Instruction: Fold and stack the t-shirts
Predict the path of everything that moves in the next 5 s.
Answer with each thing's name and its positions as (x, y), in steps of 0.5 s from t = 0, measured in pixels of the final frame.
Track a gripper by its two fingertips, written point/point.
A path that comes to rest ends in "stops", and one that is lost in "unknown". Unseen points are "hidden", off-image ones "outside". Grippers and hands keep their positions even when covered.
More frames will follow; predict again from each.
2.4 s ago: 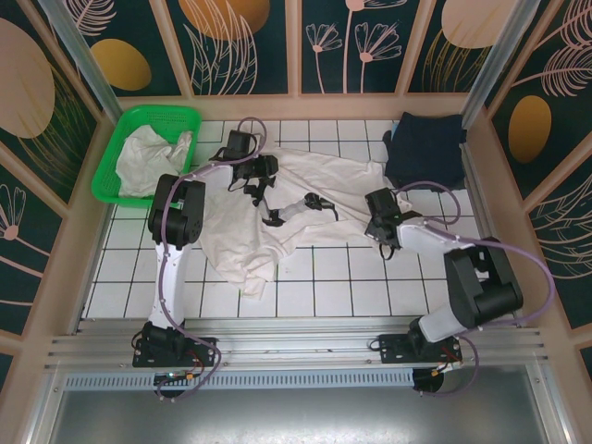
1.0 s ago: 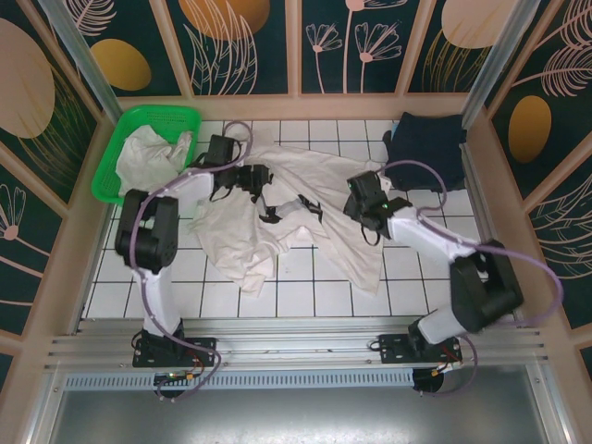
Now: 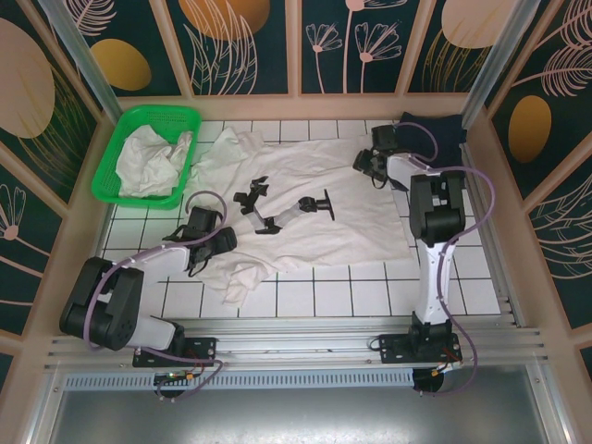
robot's left gripper: (205, 243)/(228, 237) (223, 200)/(246, 195) (242, 169)/(261, 164) (241, 172)/(267, 167) (222, 250)/(251, 244) (235, 270)/(254, 267) (250, 274)/(255, 274) (243, 278)/(253, 278) (271, 271)/(278, 272) (246, 270)/(275, 268) (212, 285)/(237, 280)
robot's right gripper: (360, 164)/(373, 170) (353, 226)/(370, 231) (365, 243)/(382, 251) (351, 234)/(370, 239) (388, 231)/(409, 245) (389, 234)/(409, 248) (390, 234)/(410, 247) (392, 234)/(412, 247) (392, 230)/(411, 243) (393, 236)/(412, 251) (402, 247)/(419, 270)

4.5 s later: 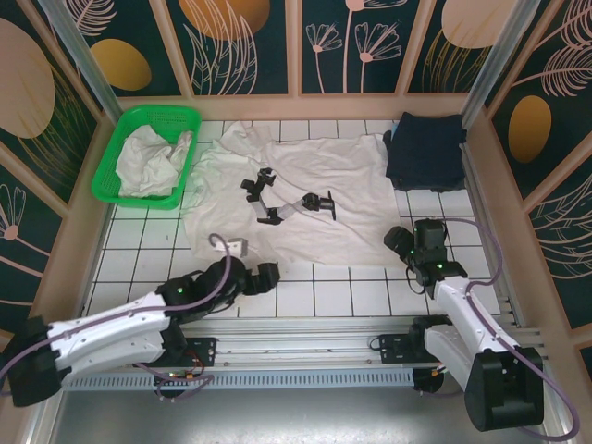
white t-shirt with robot arm print: (289, 203) (289, 203) (289, 205) (289, 205) (289, 205) (288, 202) (287, 198) (287, 194) stops
robot's left gripper: (247, 270)/(276, 268) (212, 285)/(237, 280) (231, 294)/(246, 293) (243, 292)/(243, 292) (237, 280)/(237, 280) (221, 256)/(221, 256) (192, 237)/(192, 237) (194, 213)/(195, 213) (210, 198)/(210, 197) (217, 183)/(217, 183) (223, 174)/(223, 174)
robot's right gripper: (393, 236)/(412, 251) (402, 247)/(419, 270) (402, 255)/(420, 275) (397, 257)/(414, 275) (396, 263)/(405, 272) (405, 244)/(405, 245) (414, 233)/(414, 233) (398, 210)/(399, 210) (398, 199)/(398, 199) stops

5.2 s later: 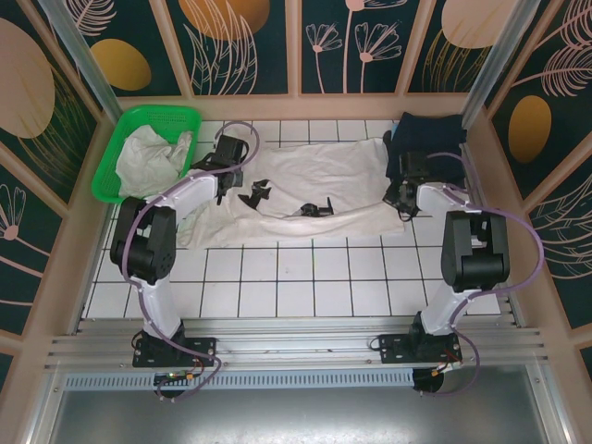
white t-shirt with robot arm print: (287, 191) (287, 191) (287, 191) (293, 200) (295, 204) stops
robot's left gripper: (218, 171)/(227, 172) (222, 184)/(241, 183) (211, 218)/(229, 214) (202, 221)/(218, 215) (223, 210)/(237, 207) (243, 229)/(256, 226) (259, 224)/(263, 224) (252, 229)/(263, 226) (259, 229)/(260, 229) (269, 204)/(269, 204) (273, 190)/(285, 191)
robot's right gripper: (395, 201)/(397, 202) (369, 200)/(383, 206) (350, 224)/(362, 228) (366, 233)/(377, 238) (373, 245)/(384, 250) (370, 245)/(381, 251) (369, 244)/(380, 249) stops

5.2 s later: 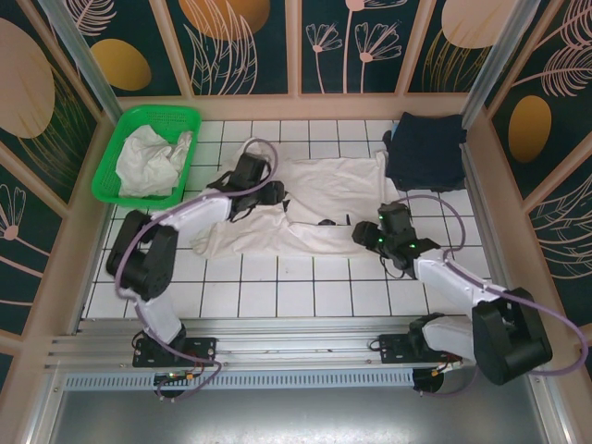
robot's left gripper: (263, 190)/(278, 190) (220, 234)/(236, 229) (212, 237)/(227, 232) (214, 230)/(232, 225) (209, 232)/(227, 226) (240, 208)/(258, 205) (267, 198)/(272, 198) (259, 210)/(271, 214) (266, 207)/(268, 208) (283, 200)/(292, 207) (228, 223)/(252, 223)
robot's right gripper: (358, 232)/(372, 237) (345, 234)/(357, 238) (380, 240)/(392, 248) (380, 236)/(390, 243) (398, 232)/(408, 242) (372, 226)/(384, 233) (377, 239)/(389, 247) (378, 238)/(390, 246) (380, 240)/(391, 248) (381, 240)/(392, 248) (369, 235)/(380, 243)

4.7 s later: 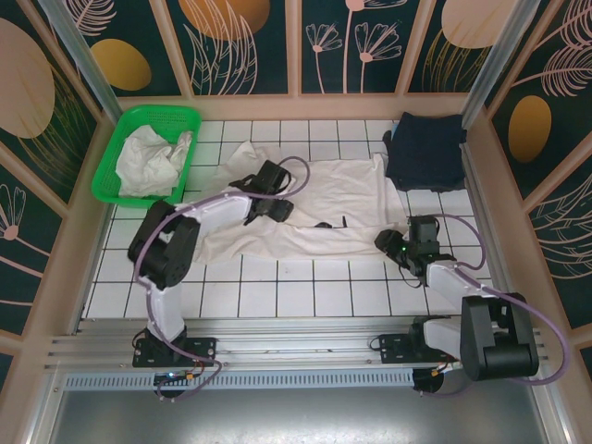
white t-shirt with robot arm print: (293, 208) (292, 209) (289, 210) (289, 212) (290, 219) (293, 224) (296, 229) stops
robot's left gripper: (271, 200)/(285, 209) (217, 238)/(241, 234) (205, 242)/(230, 232) (217, 236)/(243, 226) (212, 233)/(238, 223) (208, 253)/(233, 240) (211, 192)/(239, 182) (242, 149)/(266, 148) (236, 162)/(259, 160) (234, 181)/(259, 179) (229, 230)/(255, 223)
robot's right gripper: (379, 239)/(391, 248) (380, 236)/(391, 244) (360, 228)/(373, 234) (362, 238)/(375, 246) (339, 227)/(354, 233) (336, 247)/(350, 254) (363, 194)/(380, 203) (375, 175)/(388, 179) (356, 191)/(370, 195) (344, 196)/(359, 200) (356, 191)/(370, 197)

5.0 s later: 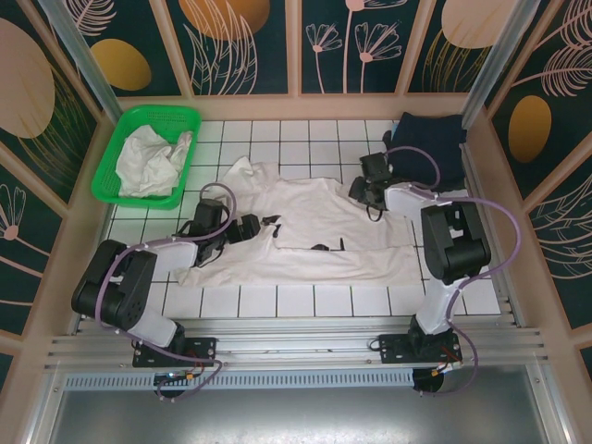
white t-shirt with robot arm print: (293, 231) (292, 232) (291, 232) (291, 231) (292, 234) (293, 240) (293, 246) stops
robot's left gripper: (229, 230)/(254, 223) (225, 210)/(252, 202) (221, 164)/(246, 157) (233, 162)/(242, 160) (229, 158)/(229, 158) (214, 196)/(214, 196) (205, 232)/(205, 232) (204, 237)/(204, 237) (200, 243)/(205, 240) (193, 242)/(209, 235) (225, 231)/(245, 228)
robot's right gripper: (357, 191)/(371, 197) (367, 172)/(380, 177) (373, 175)/(384, 179) (377, 176)/(378, 177) (382, 176)/(382, 176) (391, 201)/(392, 202) (394, 219)/(395, 219) (402, 227)/(404, 228) (405, 229)/(413, 235) (395, 222)/(404, 228) (388, 237)/(397, 243)

